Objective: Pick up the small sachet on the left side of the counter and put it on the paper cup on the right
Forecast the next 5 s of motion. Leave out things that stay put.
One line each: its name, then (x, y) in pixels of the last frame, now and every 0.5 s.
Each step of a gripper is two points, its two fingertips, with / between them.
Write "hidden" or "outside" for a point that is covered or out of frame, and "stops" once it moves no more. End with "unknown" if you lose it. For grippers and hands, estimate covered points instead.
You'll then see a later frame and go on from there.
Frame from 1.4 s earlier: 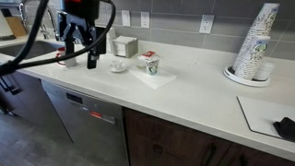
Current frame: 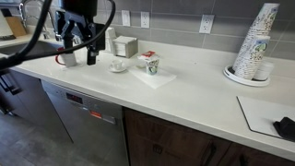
gripper: (91, 65)/(70, 55) (70, 30)/(45, 28) (72, 23)/(49, 25) (85, 36)/(66, 37) (91, 41)/(75, 42) (91, 40)/(74, 41) (92, 42)/(76, 42) (98, 49)/(85, 49) (98, 54)/(86, 52) (100, 57)/(91, 54) (102, 59)/(94, 56)

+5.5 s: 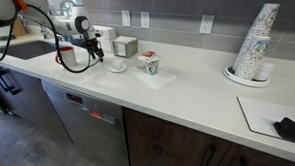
small sachet: (98, 60) (98, 60) (98, 60) (98, 60) (98, 59) (99, 56) (110, 48) (126, 45) (136, 46) (142, 48) (148, 51)
gripper: (102, 61)/(95, 59) (101, 61)/(95, 60) (101, 61)/(95, 60) (99, 60)/(96, 60) (98, 60)/(96, 60) (99, 56)/(99, 56) (110, 47)/(110, 47) (128, 44)/(128, 44) (140, 45)/(139, 45) (148, 48)/(148, 48) (149, 51)/(149, 50)

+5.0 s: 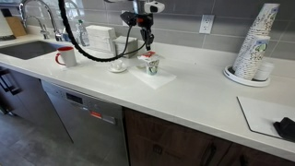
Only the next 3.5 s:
gripper: (149, 51)/(149, 50) (152, 52)/(152, 52) (154, 52)/(153, 51) (156, 50)/(151, 45) (142, 44)/(135, 39) (126, 39)/(113, 35) (108, 29)/(94, 24) (107, 30)/(93, 25)

